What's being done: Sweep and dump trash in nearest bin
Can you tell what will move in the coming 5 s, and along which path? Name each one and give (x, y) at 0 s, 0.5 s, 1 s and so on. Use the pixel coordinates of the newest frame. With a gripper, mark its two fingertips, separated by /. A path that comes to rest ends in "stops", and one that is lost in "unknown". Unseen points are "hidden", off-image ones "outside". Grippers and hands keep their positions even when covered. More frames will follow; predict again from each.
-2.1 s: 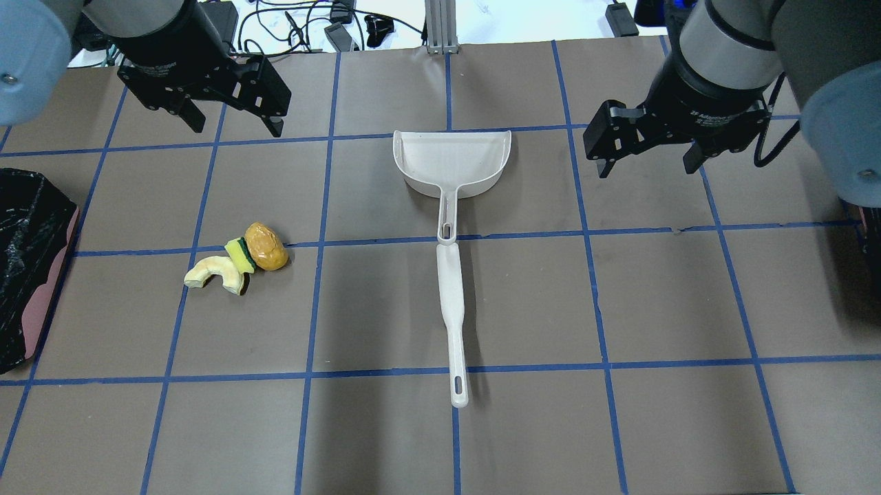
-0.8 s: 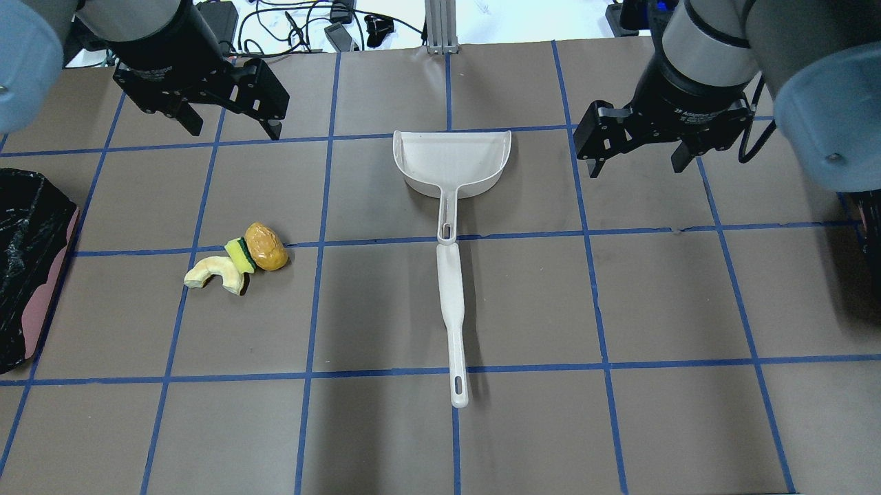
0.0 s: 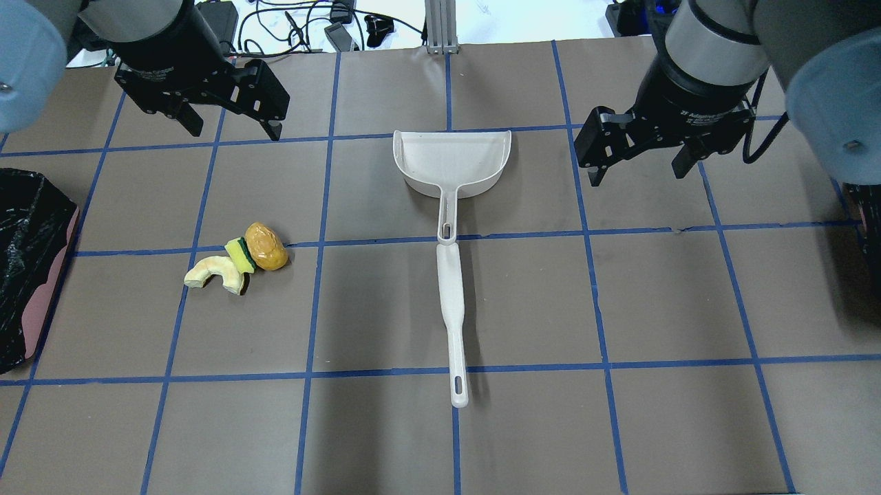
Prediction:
white dustpan: (452, 169) (452, 169) (452, 169) (452, 169) (452, 169) (452, 169) (452, 169) (456, 167) (460, 159) (439, 144) (389, 124)
white hand brush: (453, 318) (453, 318) (453, 318) (453, 318) (453, 318) (453, 318) (453, 318) (453, 318) (452, 318) (447, 318) (435, 319)
robot's left gripper: (204, 132)/(276, 135) (223, 129)/(289, 132) (269, 112)/(324, 115) (338, 111)/(388, 112) (405, 146)/(454, 145) (424, 197)/(472, 200) (431, 209)/(474, 211) (443, 209)/(461, 210) (443, 205)/(461, 206) (416, 186)/(433, 189) (329, 158)/(343, 165)
robot's right gripper: (594, 179)/(672, 173) (540, 206)/(615, 200) (475, 256)/(543, 247) (453, 316)/(515, 306) (440, 353)/(498, 342) (440, 379)/(497, 367) (437, 389)/(489, 375) (434, 392)/(483, 379) (438, 391)/(476, 381) (444, 387)/(467, 380) (446, 382)/(462, 378)

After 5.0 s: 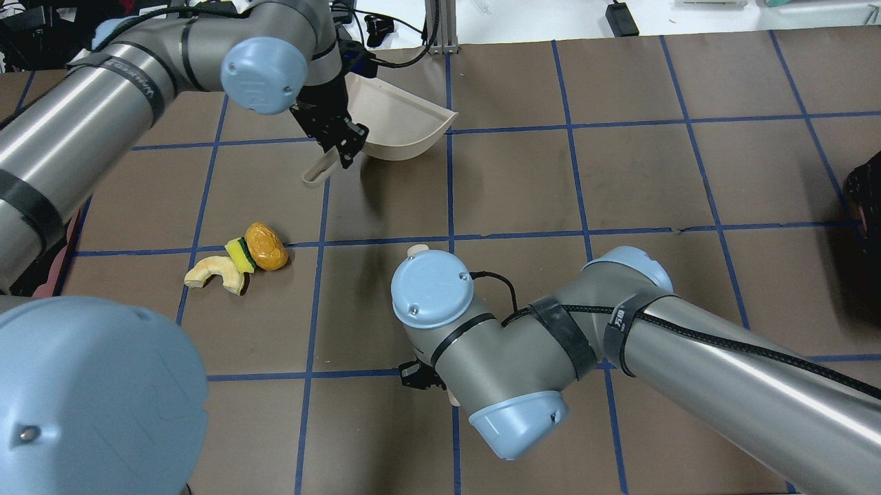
white dustpan: (391, 124) (301, 132) (215, 161) (144, 205) (131, 236) (131, 247) (133, 255) (135, 260) stops
white hand brush: (435, 319) (434, 306) (434, 303) (409, 285) (379, 266) (358, 258) (338, 251) (316, 253) (291, 268) (268, 274) (246, 275)
robot's left gripper: (331, 159)/(346, 166) (233, 155)/(243, 166) (129, 171)/(130, 184) (57, 192)/(50, 206) (47, 212)/(38, 227) (45, 238)/(38, 254) (49, 241)/(42, 257) (55, 244)/(48, 260) stops
robot's right gripper: (446, 383)/(462, 378) (439, 369)/(455, 366) (436, 366)/(452, 364) (420, 345)/(437, 343) (388, 325)/(404, 321) (357, 322)/(373, 317) (339, 306)/(355, 302) (327, 301)/(341, 305) (298, 321)/(312, 326) (271, 330)/(285, 335) (238, 330)/(253, 333)

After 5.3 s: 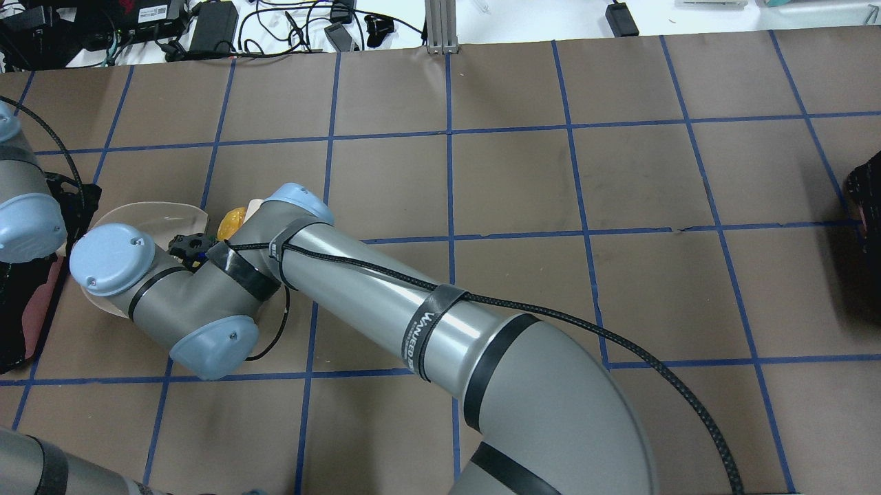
white hand brush: (234, 276) (204, 276) (180, 277) (193, 281) (222, 285) (231, 286) (223, 284) (215, 282) (200, 281) (188, 279) (202, 278)
yellow-green sponge: hidden (175, 231) (164, 231) (158, 230) (157, 230) (158, 230) (159, 230) (160, 230) (152, 232) (141, 233) hidden
orange-brown potato: (234, 227) (208, 227) hidden hidden hidden hidden hidden hidden hidden (172, 224) hidden
robot's right gripper: (218, 328)/(233, 330) (187, 332)/(203, 335) (155, 339)/(171, 342) (156, 344)/(172, 347) (197, 342)/(213, 343) (233, 338)/(247, 338) (223, 331)/(237, 333) (188, 333)/(203, 336) (149, 345)/(164, 349) (123, 351)/(140, 355) (147, 348)/(163, 351)

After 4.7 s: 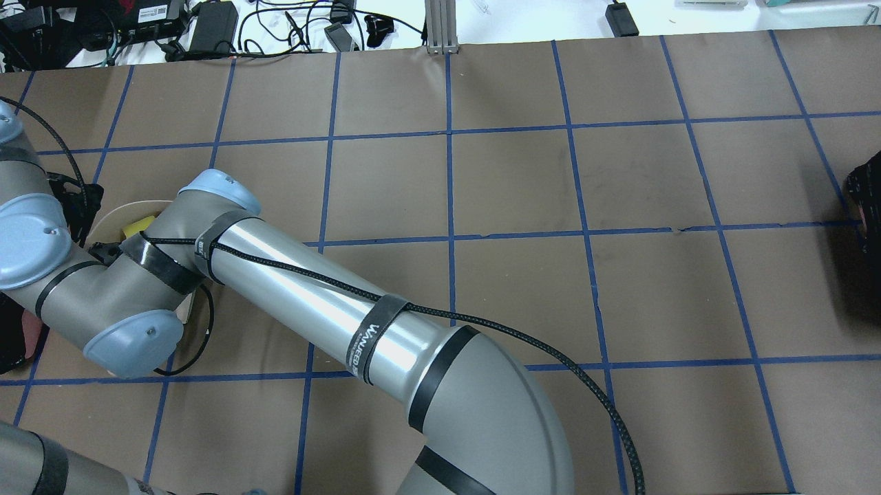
white dustpan: (139, 260) (139, 260) (121, 245) (101, 227) (80, 210) (31, 212) (1, 214) hidden hidden hidden hidden
white hand brush: (189, 278) (211, 279) (273, 269) (341, 258) (408, 246) (432, 270) (440, 291) (440, 300) (444, 306) (447, 311) (447, 316)
yellow-green sponge: (140, 232) hidden hidden hidden (74, 193) hidden hidden hidden hidden hidden hidden
orange-brown potato: hidden hidden hidden hidden (105, 170) hidden hidden hidden hidden (2, 240) (6, 228)
robot's left gripper: (61, 245)/(54, 260) (61, 245)/(54, 260) (65, 240)/(59, 256) (65, 220)/(61, 237) (6, 220)/(2, 236) outside outside outside outside outside outside
robot's right gripper: (128, 350)/(144, 353) (177, 339)/(192, 341) (250, 283)/(265, 285) (354, 258)/(370, 259) (418, 296)/(436, 297) (436, 330)/(453, 331) (441, 356)/(458, 357) (440, 361)/(456, 361) (441, 364)/(458, 364) (447, 371)/(464, 372) (445, 372)/(462, 372)

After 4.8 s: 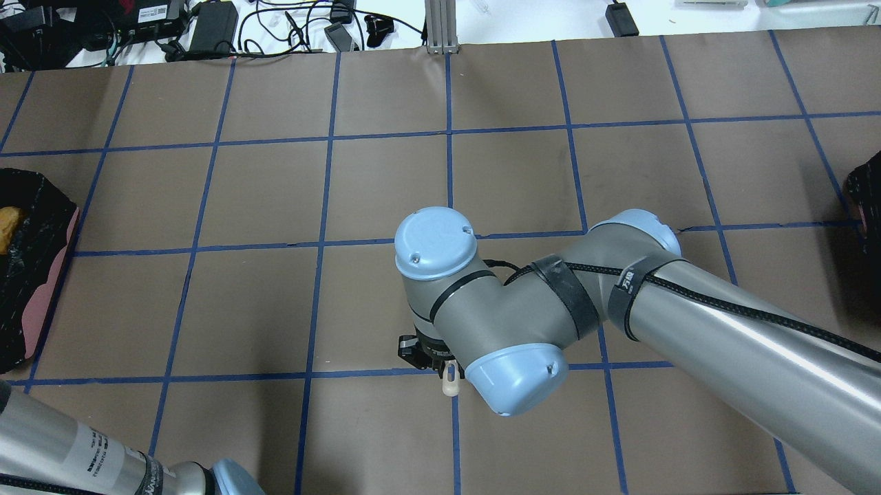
white dustpan: hidden hidden hidden hidden (34, 75) (87, 70) (206, 81) (314, 109) (398, 137) (447, 168) (454, 181)
robot's left gripper: outside outside outside outside outside (11, 121)/(24, 132) (149, 131)/(167, 135) (275, 157)/(294, 159) (371, 181)/(389, 182) (424, 211)/(442, 212) (432, 221)/(450, 223)
robot's right gripper: (445, 372)/(462, 372) (445, 373)/(463, 372) (439, 372)/(468, 371) (419, 346)/(475, 344) (423, 289)/(487, 285) (498, 244)/(566, 233) (611, 180)/(683, 168) (670, 151)/(747, 140) (663, 155)/(742, 144) (641, 171)/(720, 157) (639, 175)/(718, 161)

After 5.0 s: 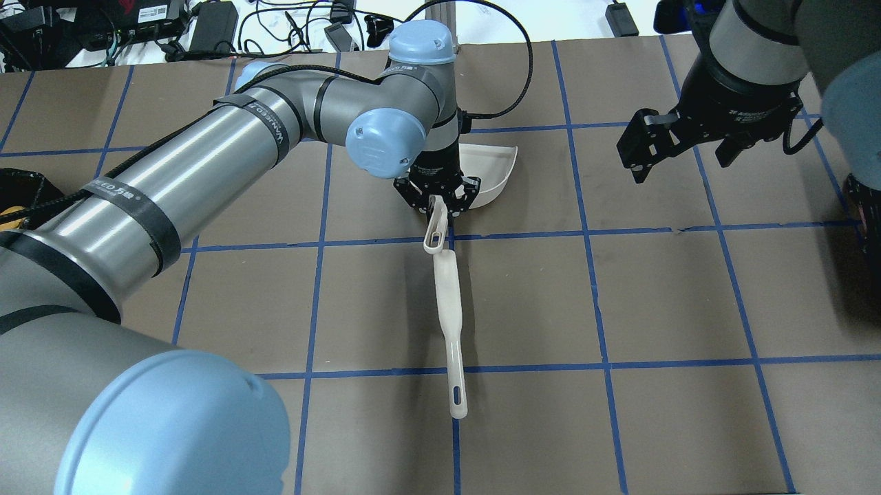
robot's left gripper: (432, 221)/(450, 223) (432, 216)/(450, 217) (433, 216)/(450, 216) (428, 211)/(459, 212) (414, 187)/(467, 188) (385, 188)/(448, 189) (338, 247)/(412, 249) (289, 258)/(363, 258) (238, 173)/(312, 170) (215, 172)/(291, 167) (200, 178)/(278, 172)

